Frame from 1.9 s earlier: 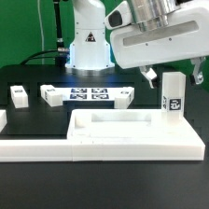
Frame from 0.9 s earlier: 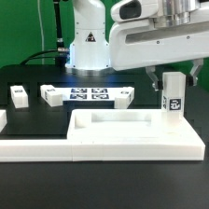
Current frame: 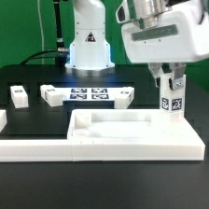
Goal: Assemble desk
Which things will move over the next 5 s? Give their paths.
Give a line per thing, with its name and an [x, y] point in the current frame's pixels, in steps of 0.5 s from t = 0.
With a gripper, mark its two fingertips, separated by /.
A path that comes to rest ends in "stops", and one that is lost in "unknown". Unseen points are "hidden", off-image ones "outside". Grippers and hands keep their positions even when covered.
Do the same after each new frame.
gripper: [166, 87]/[176, 88] [167, 85]/[184, 88] [160, 87]/[195, 86] [161, 94]/[200, 89] [168, 93]/[186, 92] [168, 92]/[179, 94] [169, 92]/[176, 94] [165, 87]/[196, 87] [157, 90]/[197, 87] [165, 94]/[191, 91] [166, 92]/[184, 92]

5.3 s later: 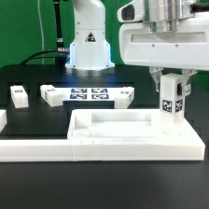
gripper: [167, 91]/[181, 93] [171, 91]/[180, 95] [181, 92]/[181, 97] [177, 92]/[197, 98] [169, 88]/[203, 91] [156, 90]/[194, 91] [167, 90]/[183, 91] [172, 90]/[181, 93] [179, 90]/[179, 94] [179, 89]/[179, 96] [187, 67]/[190, 72]

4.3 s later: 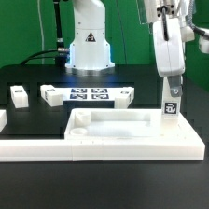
gripper: [178, 90]/[178, 94] [180, 85]/[183, 93] [190, 64]/[194, 68] [190, 64]/[195, 68] [169, 58]/[188, 57] [156, 67]/[186, 64] [123, 82]/[153, 80] [103, 90]/[130, 88] [108, 91]/[134, 90] [110, 92]/[135, 91] [108, 100]/[132, 101]

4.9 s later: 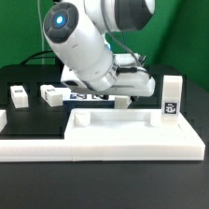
white desk leg with tags: [124, 97] [122, 95] [119, 92] [116, 89] [105, 64] [93, 38] [84, 46] [77, 61] [75, 70] [77, 87] [78, 96]
gripper: [109, 99]/[133, 99] [110, 100]/[130, 101] [114, 100]/[125, 101] [109, 95]/[120, 95] [104, 65]/[117, 63] [83, 31]/[97, 28] [75, 35]/[90, 33] [68, 32]/[85, 30] [67, 42]/[84, 41] [67, 63]/[84, 63] [69, 71]/[86, 70]

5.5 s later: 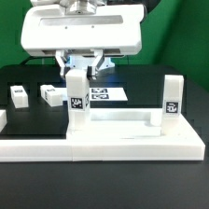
gripper: [70, 78]/[87, 78] [75, 79]/[91, 80] [64, 80]/[101, 81] [64, 80]/[101, 81] [52, 79]/[87, 77] [72, 83]/[106, 79] [63, 89]/[97, 87] [73, 88]/[85, 89] [79, 89]/[81, 91] [81, 88]/[85, 92] [79, 90]/[106, 91]

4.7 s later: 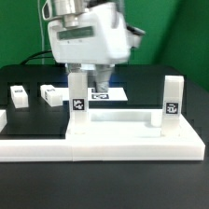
gripper: [82, 89]/[102, 92] [66, 91]/[98, 91] [65, 94]/[103, 93] [74, 93]/[90, 94] [76, 93]/[82, 95] [78, 93]/[79, 95] [72, 92]/[91, 94] [63, 93]/[100, 91] [71, 93]/[92, 92] [78, 92]/[88, 93] [88, 92]/[90, 95]

